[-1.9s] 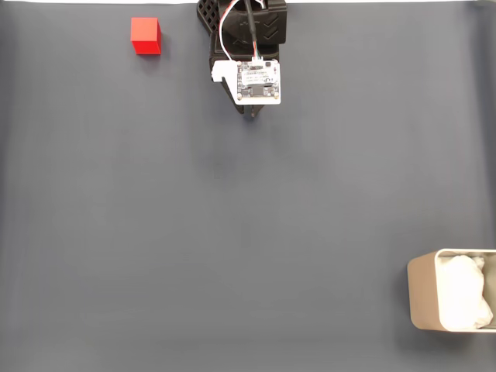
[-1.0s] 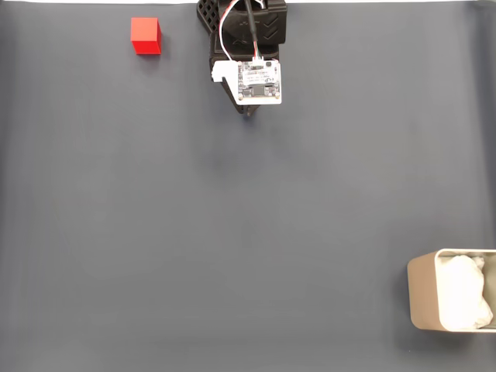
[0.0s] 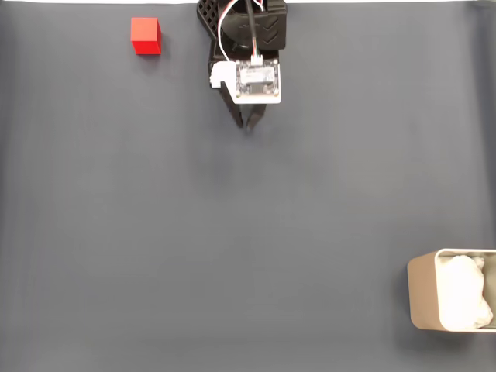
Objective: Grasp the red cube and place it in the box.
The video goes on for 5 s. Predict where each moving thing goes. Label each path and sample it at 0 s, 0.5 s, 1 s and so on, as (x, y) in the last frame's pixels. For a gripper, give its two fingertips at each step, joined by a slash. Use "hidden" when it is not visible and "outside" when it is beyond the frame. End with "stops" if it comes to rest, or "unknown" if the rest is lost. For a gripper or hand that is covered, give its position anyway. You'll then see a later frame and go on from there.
black robot gripper: (241, 127)/(249, 129) (269, 123)/(279, 123) (240, 122)/(250, 124) (163, 111)/(171, 118) (111, 71)/(116, 79) (92, 32)/(96, 42) (92, 9)/(95, 18) (101, 2)/(103, 11) (120, 0)/(125, 37) (129, 4)/(133, 50) (135, 9)/(137, 58)

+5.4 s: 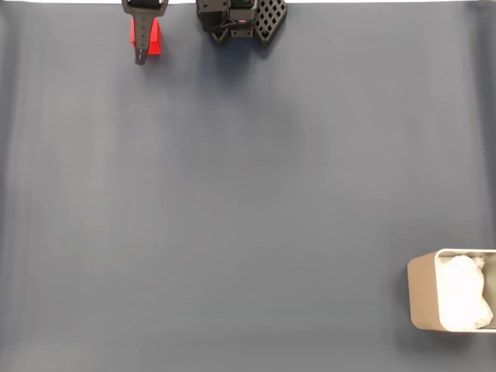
red cube: (146, 36) (146, 36) (146, 36) (146, 36) (145, 34) (145, 33) (140, 33) (114, 43) (96, 76) (122, 120) (195, 169)
black robot gripper: (139, 12)/(140, 64) (146, 17)/(147, 70) (151, 21)/(152, 75) (152, 22)/(153, 75) (151, 22)/(151, 61) (150, 22)/(150, 54) (145, 23)/(145, 55) (115, 33)/(121, 67) (93, 71)/(111, 100) (112, 119)/(143, 142) (177, 169)/(218, 179)

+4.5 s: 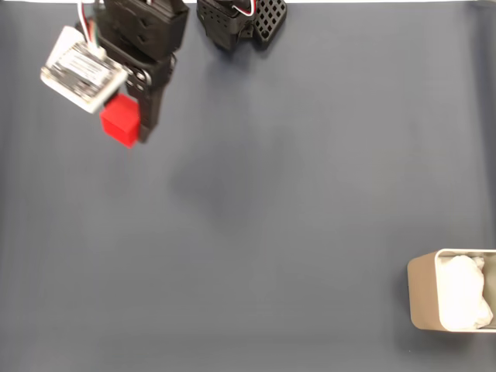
red cube: (122, 120) (195, 169) (298, 191) (366, 215) (416, 236) (459, 255) (486, 269) (491, 281) (489, 285) (489, 285) (476, 284)
black robot gripper: (112, 119)/(143, 142) (177, 169)/(218, 179) (277, 198)/(320, 191) (343, 227)/(385, 209) (393, 252)/(434, 229) (437, 273)/(474, 247) (465, 286)/(494, 260) (470, 298)/(494, 273) (468, 301)/(494, 276) (468, 301)/(494, 275) (472, 303)/(494, 274)

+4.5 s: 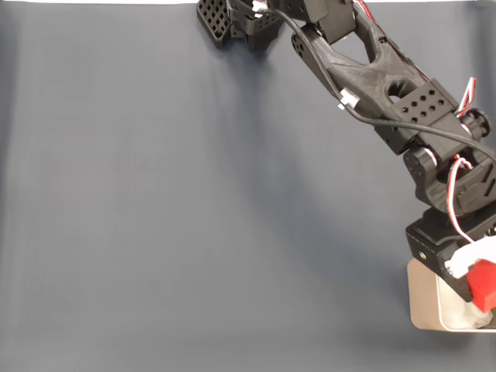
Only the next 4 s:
red cube: (489, 285) (476, 284) (463, 283) (450, 282) stops
black robot gripper: (468, 301)/(494, 275) (472, 303)/(494, 274) (475, 305)/(494, 274) (479, 307)/(494, 273) (380, 330)/(393, 317) (288, 289)/(299, 289) (238, 181)/(248, 182) (238, 131)/(246, 132) (239, 113)/(246, 115)

